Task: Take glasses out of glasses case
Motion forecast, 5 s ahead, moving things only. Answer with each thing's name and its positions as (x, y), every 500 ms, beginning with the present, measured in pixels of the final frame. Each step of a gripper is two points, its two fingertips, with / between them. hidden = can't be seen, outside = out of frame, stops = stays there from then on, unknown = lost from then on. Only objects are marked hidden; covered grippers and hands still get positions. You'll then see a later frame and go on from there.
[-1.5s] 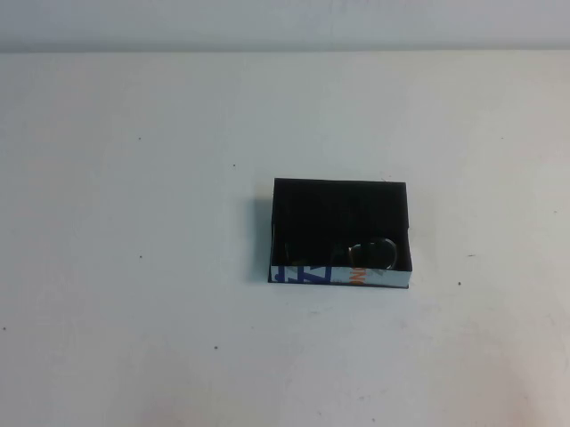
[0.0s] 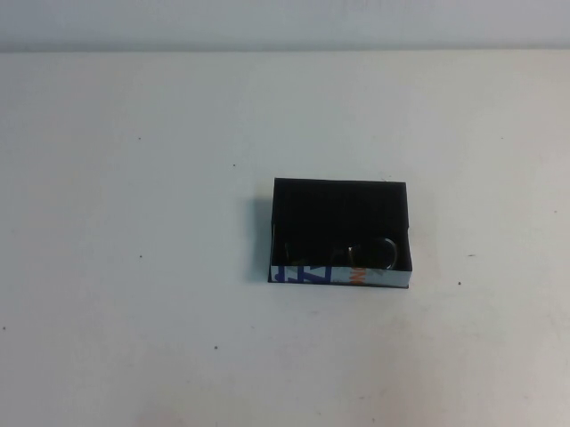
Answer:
black-framed glasses: (341, 255) (341, 257) (343, 261) (344, 265) (344, 265) (344, 265) (344, 265) (343, 264) (417, 262) (509, 260) (522, 272)
robot's right gripper: outside (496, 258)/(496, 258) (382, 248)/(381, 218) (340, 263)/(338, 235) (336, 263)/(335, 236) (339, 261)/(339, 237) (339, 273)/(338, 249) (337, 275)/(338, 255) (361, 207)/(363, 202) (512, 227)/(520, 226) (513, 299)/(520, 299)

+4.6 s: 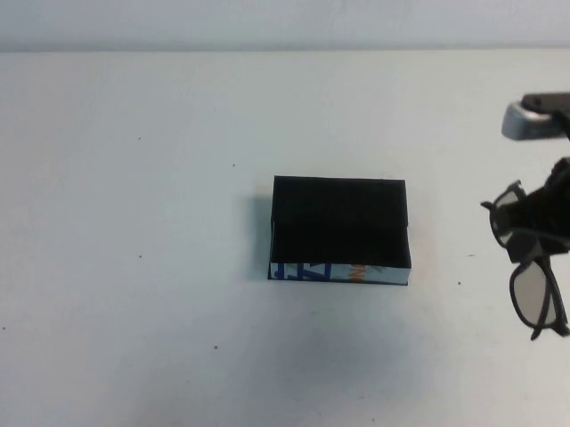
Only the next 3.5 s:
black-framed glasses: (527, 260) (520, 275) (513, 290) (506, 305) stops
robot's right gripper: (525, 264)/(533, 264) (509, 306)/(516, 306) (506, 262)/(539, 262) outside outside outside outside outside

